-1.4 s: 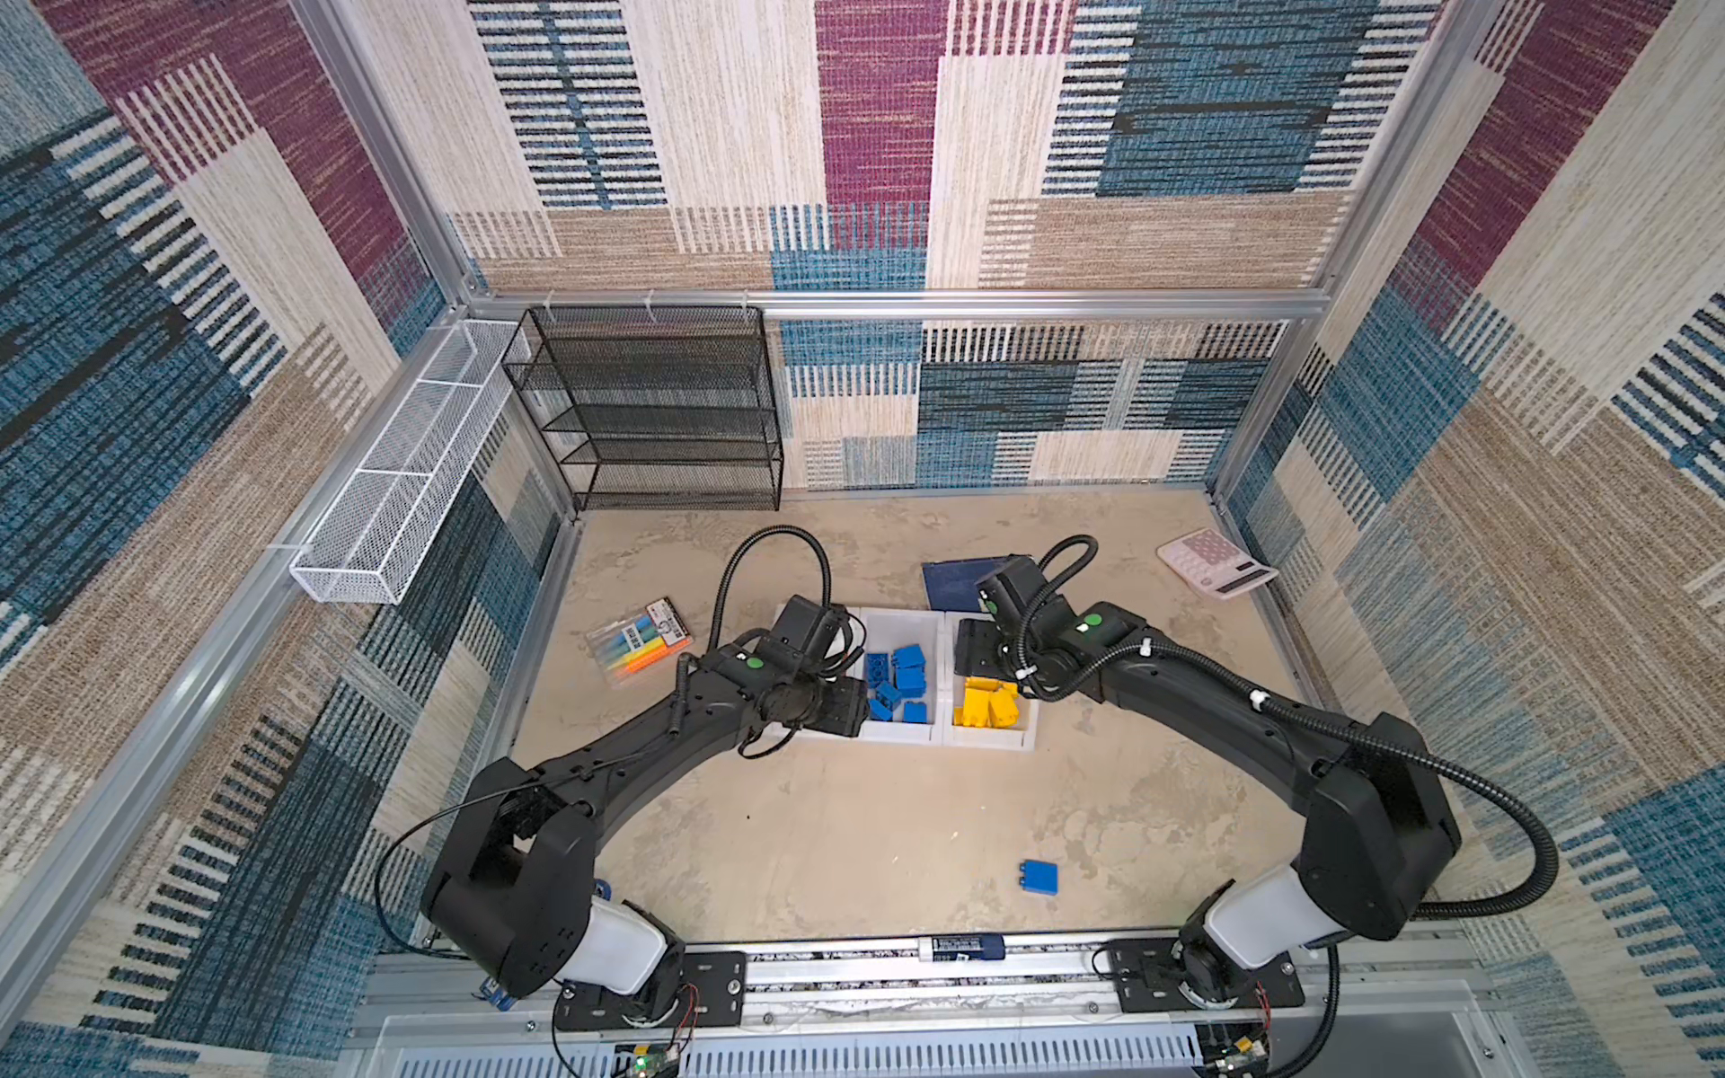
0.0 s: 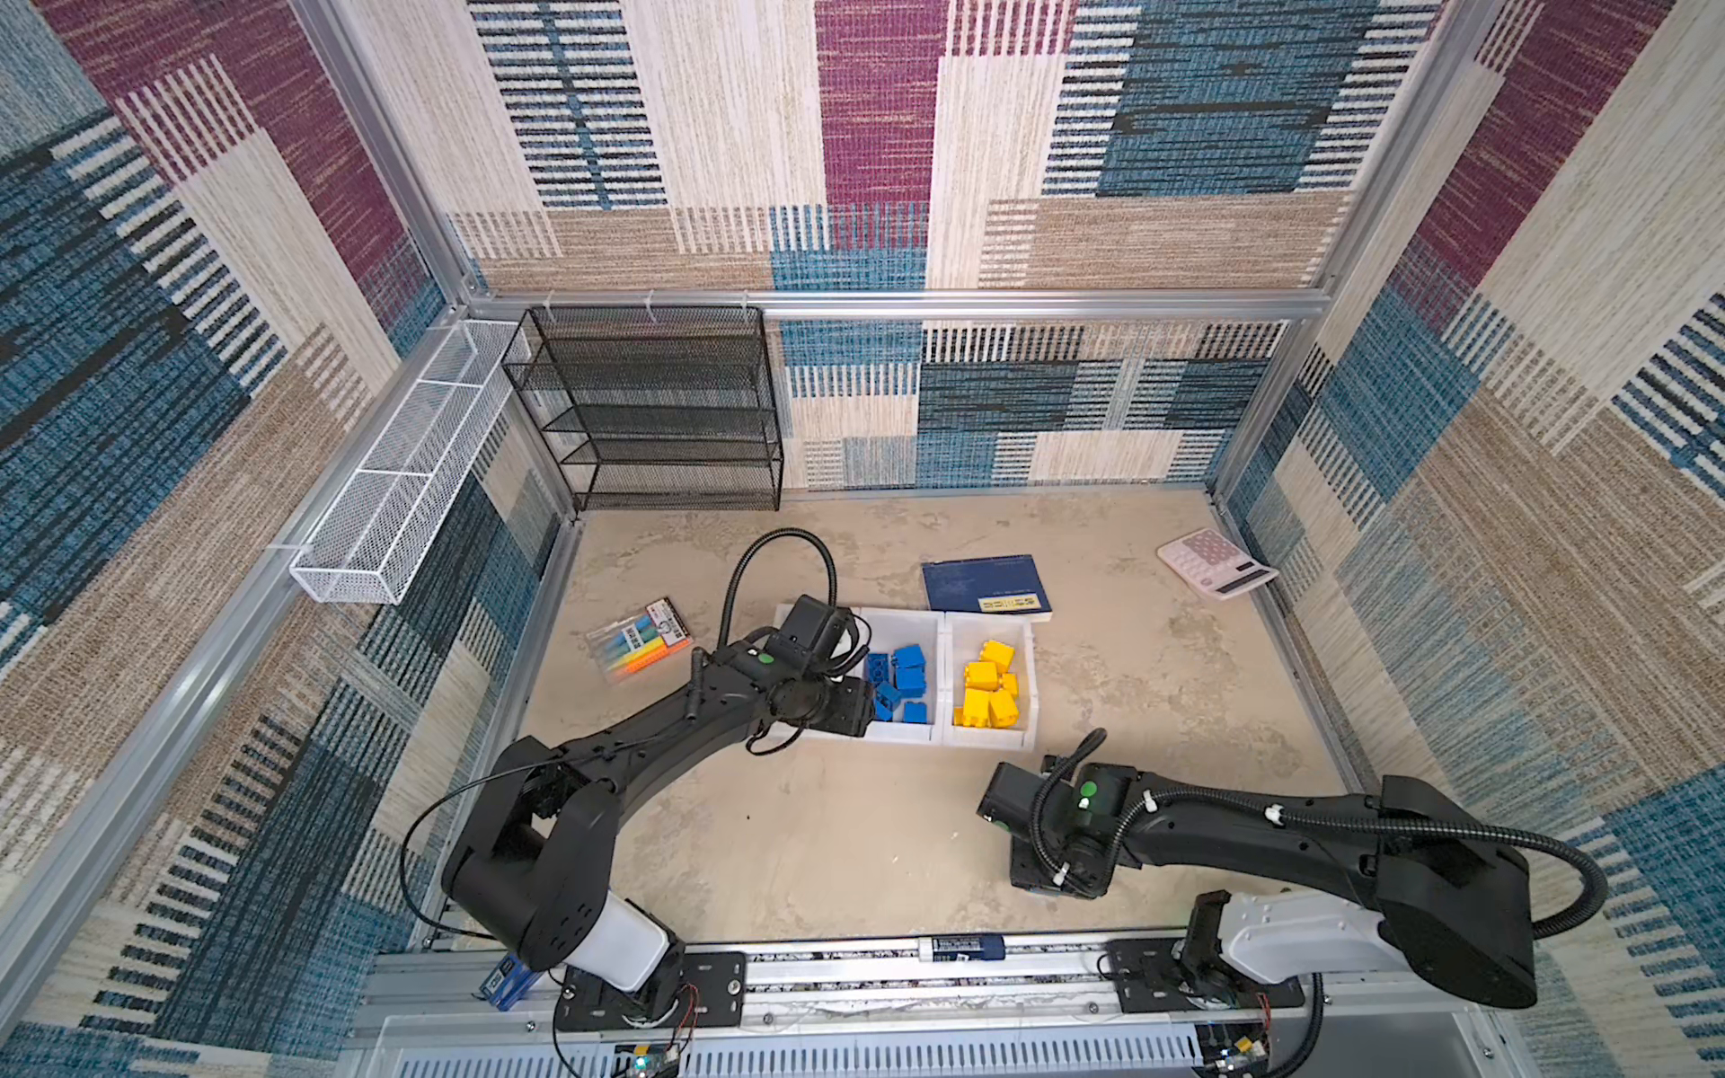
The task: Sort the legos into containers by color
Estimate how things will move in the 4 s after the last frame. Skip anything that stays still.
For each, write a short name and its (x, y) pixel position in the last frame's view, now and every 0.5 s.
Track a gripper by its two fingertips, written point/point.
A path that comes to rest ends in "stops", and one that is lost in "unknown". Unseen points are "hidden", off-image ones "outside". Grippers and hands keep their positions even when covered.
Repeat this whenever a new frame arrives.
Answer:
robot's left gripper: (832, 709)/(872, 715) (831, 704)/(871, 711) (814, 713)/(855, 720) (813, 714)/(854, 721) (782, 678)/(828, 684) (674, 656)/(745, 659) (637, 664)/(703, 653) (640, 671)/(704, 664) (639, 656)/(704, 647)
robot's right gripper: (1021, 875)/(1057, 882) (950, 739)/(980, 743) (880, 619)/(915, 616) (875, 623)/(928, 617) (924, 591)/(986, 585) (1105, 609)/(1181, 619) (1104, 616)/(1174, 623) stops

